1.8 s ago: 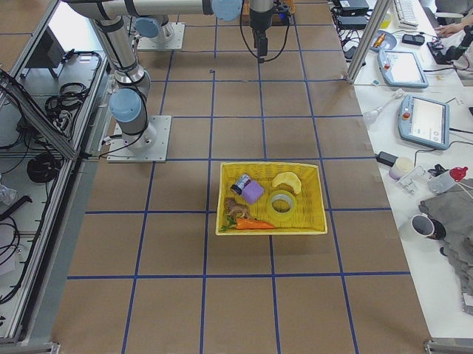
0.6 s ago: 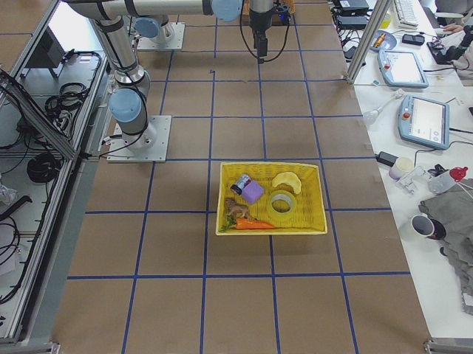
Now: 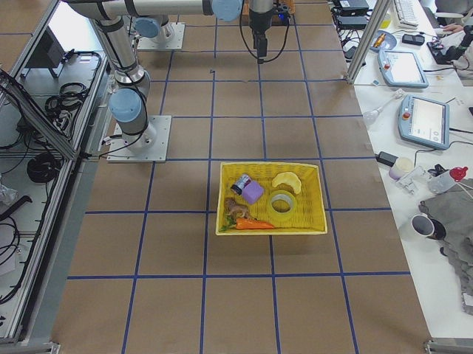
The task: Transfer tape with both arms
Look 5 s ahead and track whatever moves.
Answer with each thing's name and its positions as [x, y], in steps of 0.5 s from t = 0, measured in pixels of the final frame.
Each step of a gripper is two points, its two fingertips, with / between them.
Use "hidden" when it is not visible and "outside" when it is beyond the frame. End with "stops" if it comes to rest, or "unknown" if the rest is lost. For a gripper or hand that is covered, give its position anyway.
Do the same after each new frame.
left gripper: [260, 63]/[260, 59] [260, 62]/[260, 57] [259, 60]/[259, 56] [255, 60]/[256, 56] [251, 61]/[251, 57] [250, 62]/[251, 58] [250, 63]/[251, 59] [253, 74]/[254, 69] [266, 110]/[268, 105] [280, 147]/[281, 140] [283, 170]/[284, 163]

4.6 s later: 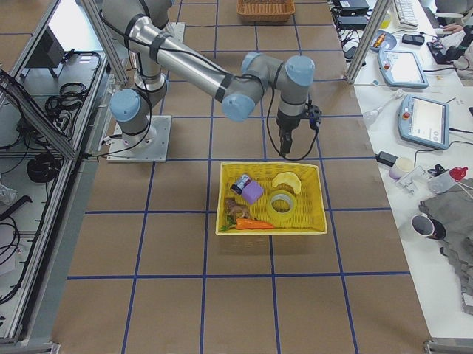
yellow tape roll: [282, 204] [282, 204] [282, 204] [284, 194] [289, 173] [282, 123] [274, 85] [267, 81] [260, 77] stops
left gripper: [283, 156]/[285, 150] [283, 175]/[284, 168] [282, 194]/[283, 187] [284, 192]/[285, 185] [288, 165]/[289, 161] [282, 115]/[283, 112] [275, 79]/[275, 76] [268, 76]/[268, 73] [261, 73]/[261, 70] stops

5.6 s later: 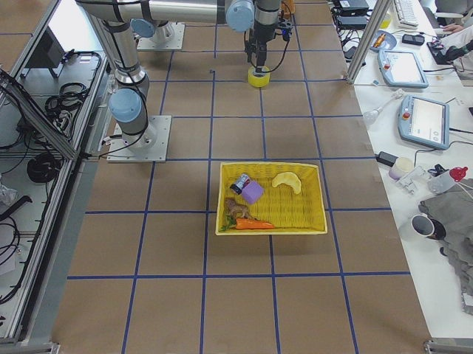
yellow tape roll: [259, 77] [270, 57] [280, 38] hidden hidden hidden hidden hidden hidden hidden hidden
left gripper: [259, 72]/[259, 67] [256, 67]/[257, 62] [253, 62]/[254, 58] stops
right gripper: [249, 62]/[260, 62] [263, 47]/[270, 47] [276, 33]/[279, 33] outside outside outside outside outside outside outside outside

